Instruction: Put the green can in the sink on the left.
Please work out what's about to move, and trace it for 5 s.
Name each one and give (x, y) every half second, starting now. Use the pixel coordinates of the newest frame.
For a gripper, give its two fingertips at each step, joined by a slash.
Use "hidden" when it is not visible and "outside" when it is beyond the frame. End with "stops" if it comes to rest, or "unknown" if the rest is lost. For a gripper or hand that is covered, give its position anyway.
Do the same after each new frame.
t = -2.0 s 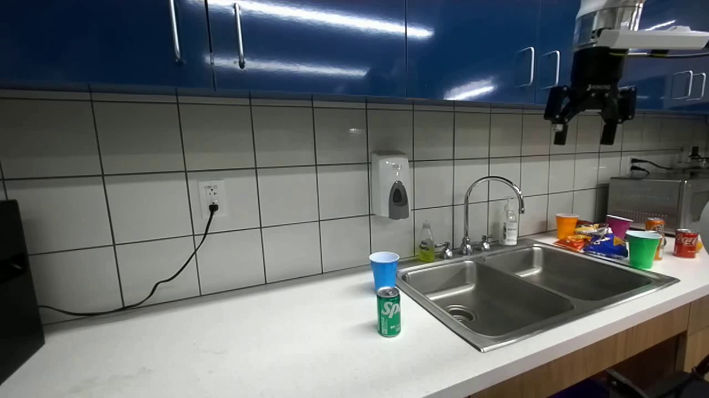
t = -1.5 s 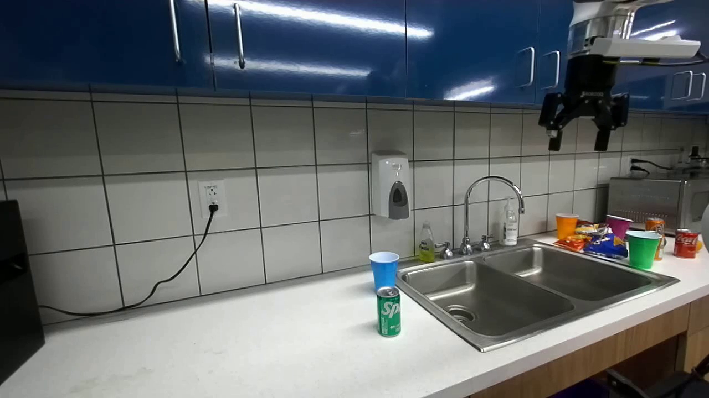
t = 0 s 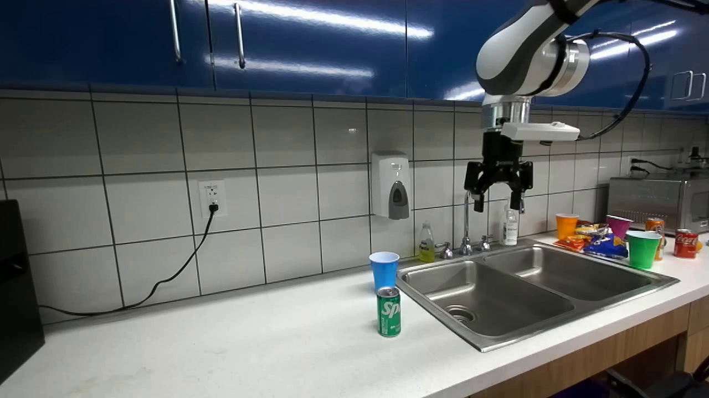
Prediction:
gripper: (513, 208)/(481, 211) (489, 231)/(459, 235) (467, 249)/(439, 255) (451, 264)/(424, 272) (439, 276)/(412, 284) (428, 281)/(401, 290) (418, 286)/(391, 295) (412, 291)/(385, 300) (408, 294)/(381, 304) (406, 297)/(380, 307) (403, 300)/(377, 309)

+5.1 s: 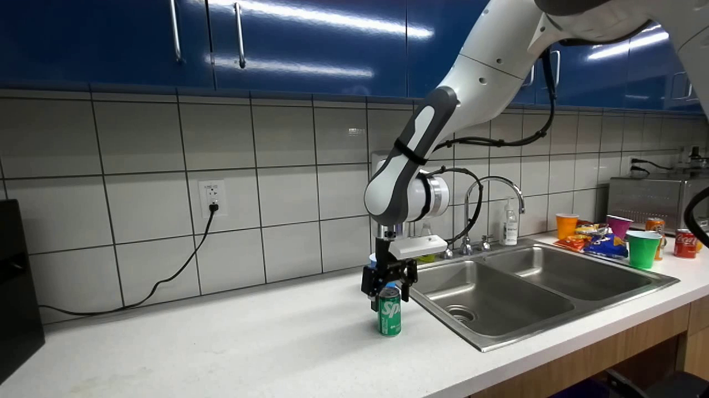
green Sprite can: (389, 312) (389, 312) (389, 312) (390, 311) (392, 310) (393, 307) (393, 295) (394, 282) (400, 272) (411, 270) (423, 268)
gripper: (403, 300)/(377, 310) (400, 300)/(374, 310) (397, 301)/(373, 311) (394, 304)/(377, 311) (394, 304)/(378, 311) (400, 300)/(383, 307) (400, 289)/(383, 295) (401, 276)/(384, 282) (406, 268)/(389, 273) (415, 265)/(398, 271) (429, 261)/(411, 267)

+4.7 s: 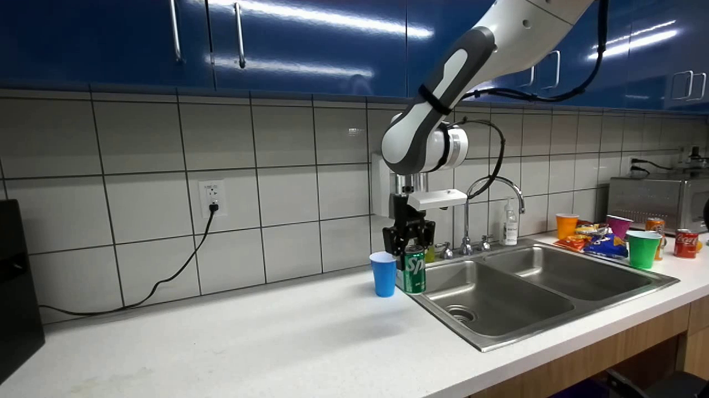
green Sprite can: (414, 270) (427, 267) (445, 267) (465, 267) (485, 268) (504, 269) (514, 271) (511, 273) (512, 276) (509, 278) (507, 285)
gripper: (419, 264)/(402, 269) (433, 260)/(416, 266) (447, 256)/(429, 261) (465, 258)/(446, 263) (491, 261)/(471, 266) (511, 261)/(491, 266) (522, 265)/(501, 270) (519, 266)/(498, 271) (521, 271)/(501, 275) (518, 274)/(498, 278) (515, 280)/(495, 284)

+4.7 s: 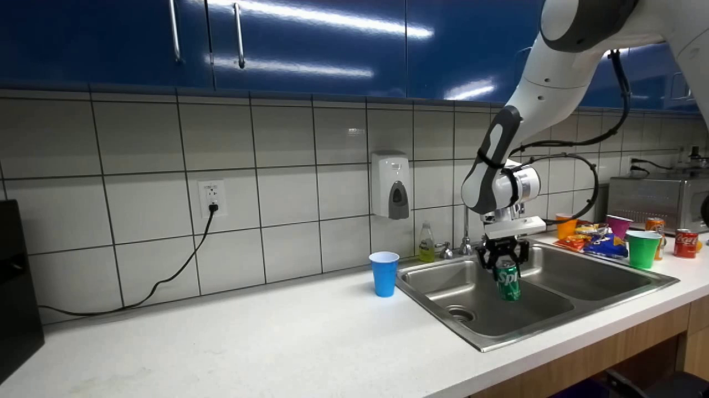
green Sprite can: (507, 280) (506, 289) (503, 300) (500, 307) (497, 315) (496, 316) stops
gripper: (516, 276)/(497, 280) (514, 285)/(494, 288) (512, 294)/(492, 297) (509, 305)/(489, 308) (507, 313)/(487, 315) (506, 314)/(486, 315) (507, 317)/(486, 318) (507, 318)/(486, 318) (512, 317)/(482, 318) (511, 313)/(481, 314) (511, 307)/(480, 307)

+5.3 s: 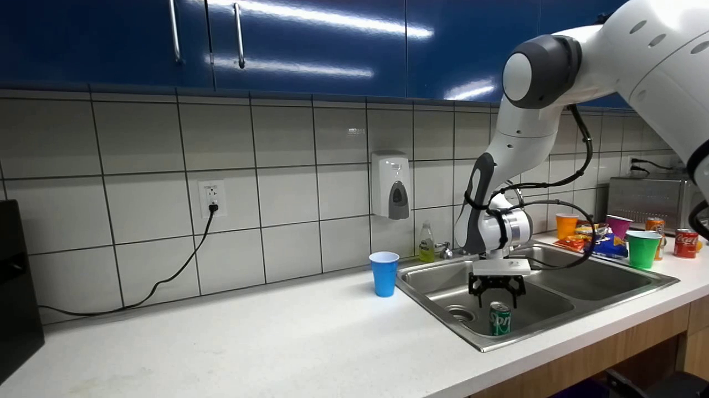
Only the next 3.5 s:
gripper: (513, 306)/(482, 306) (520, 296)/(488, 297) (519, 280)/(487, 282) (514, 267)/(482, 270) (494, 259)/(462, 262) (472, 254)/(441, 258) stops

